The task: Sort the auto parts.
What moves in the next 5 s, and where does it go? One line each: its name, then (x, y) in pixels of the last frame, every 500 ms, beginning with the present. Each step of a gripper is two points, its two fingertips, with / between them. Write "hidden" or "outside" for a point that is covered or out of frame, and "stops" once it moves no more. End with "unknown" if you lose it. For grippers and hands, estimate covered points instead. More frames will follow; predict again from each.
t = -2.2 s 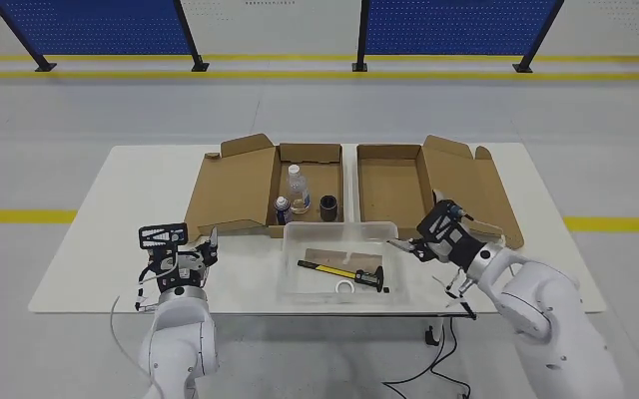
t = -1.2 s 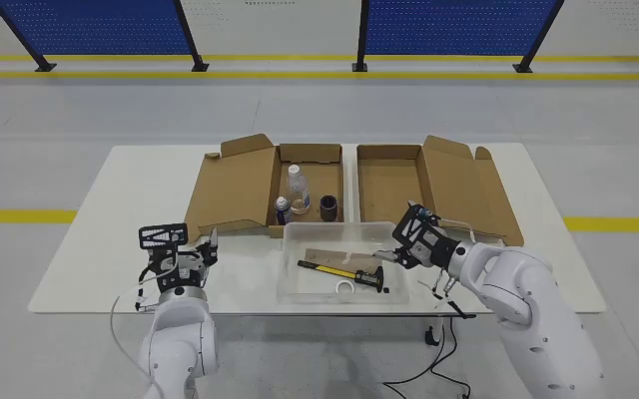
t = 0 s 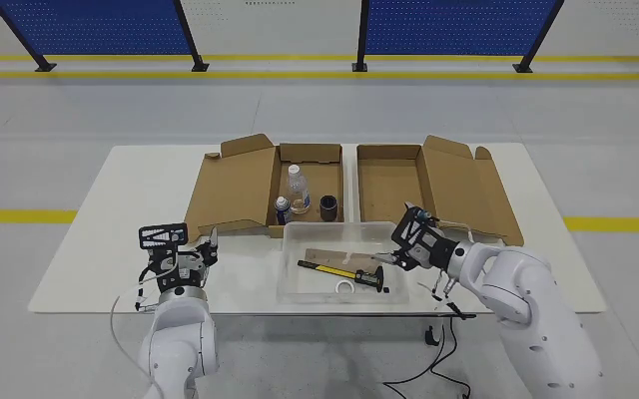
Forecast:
yellow and black caliper: (344, 273) (344, 273) (344, 273) (344, 273) (344, 273) (344, 273) (344, 274) (340, 270) (335, 257) (330, 242) (326, 226)
right gripper: (371, 256)/(406, 203) (373, 253)/(396, 208) (353, 275)/(368, 237) (350, 281)/(362, 248) (352, 283)/(362, 255) (352, 284)/(361, 262) (353, 282)/(359, 269) (350, 278)/(355, 267) (346, 269)/(351, 257) (342, 257)/(348, 245) (337, 244)/(344, 232)

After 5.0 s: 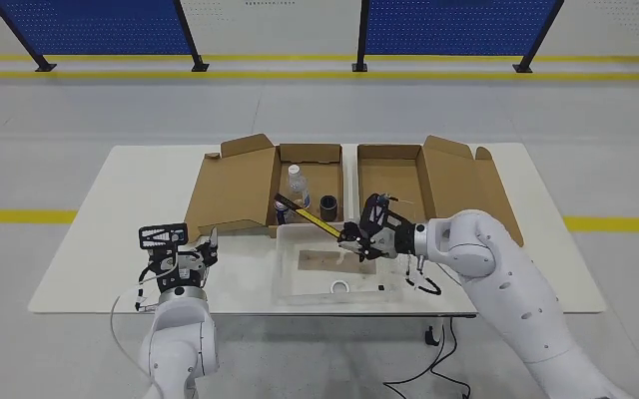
yellow and black caliper: (326, 226) (331, 210) (340, 190) (374, 152) (413, 127) (423, 153) (418, 176) (415, 187) (415, 192) (415, 197) (415, 199)
right gripper: (337, 244)/(344, 232) (344, 234)/(351, 221) (351, 215)/(359, 202) (377, 176)/(387, 167) (409, 149)/(419, 143) (418, 168)/(428, 164) (414, 188)/(424, 185) (403, 194)/(419, 186) (390, 192)/(415, 177) (376, 190)/(411, 167) (366, 229)/(396, 193)

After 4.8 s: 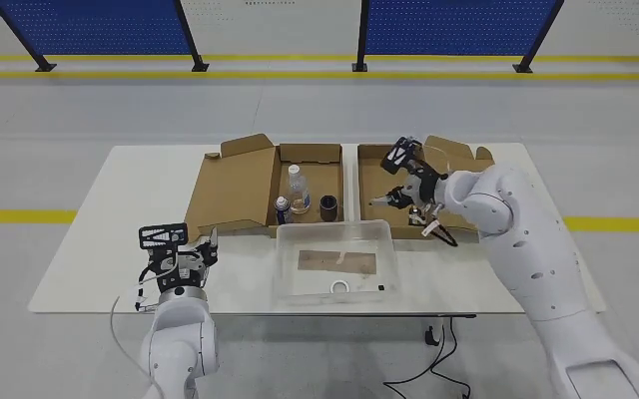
white tape roll: (339, 288) (339, 288) (339, 288) (339, 288) (339, 288) (339, 288) (340, 288) (334, 277) (328, 258) (323, 235) (324, 228)
right gripper: (369, 201)/(404, 171) (360, 269)/(382, 226) (358, 279)/(375, 239) (352, 281)/(367, 240) (341, 286)/(354, 252) (336, 289)/(349, 263) (336, 290)/(343, 277) (330, 279)/(336, 269) (326, 261)/(331, 250) (323, 239)/(326, 226) (324, 232)/(327, 219)

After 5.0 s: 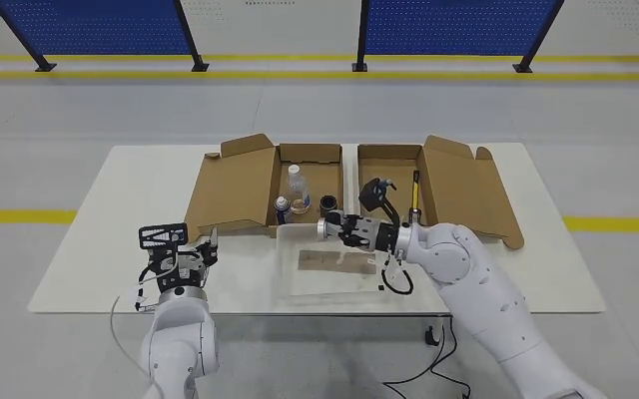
white tape roll: (323, 229) (349, 211) (375, 193) (398, 182) (404, 185) (402, 190) (399, 195) (399, 201) (398, 208) (401, 212) (404, 217)
right gripper: (323, 233)/(326, 220) (347, 216)/(353, 204) (372, 198)/(380, 187) (395, 186)/(404, 177) (401, 189)/(410, 180) (399, 193)/(408, 185) (396, 197)/(405, 190) (395, 203)/(405, 196) (393, 209)/(404, 203) (388, 191)/(410, 187) (382, 172)/(416, 169)

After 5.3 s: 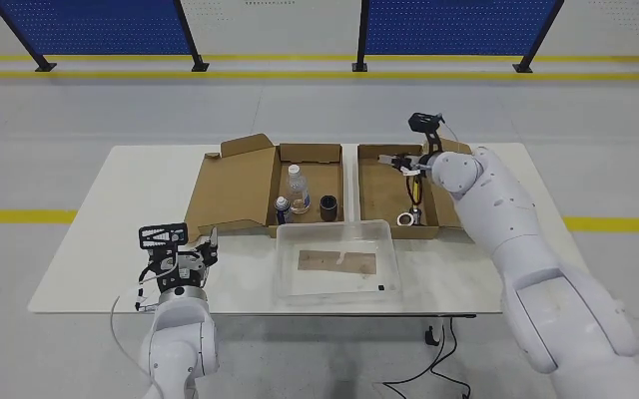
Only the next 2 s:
right gripper: (378, 159)/(420, 157) (388, 155)/(433, 151) (392, 173)/(444, 163) (394, 195)/(447, 181) (395, 198)/(448, 184)

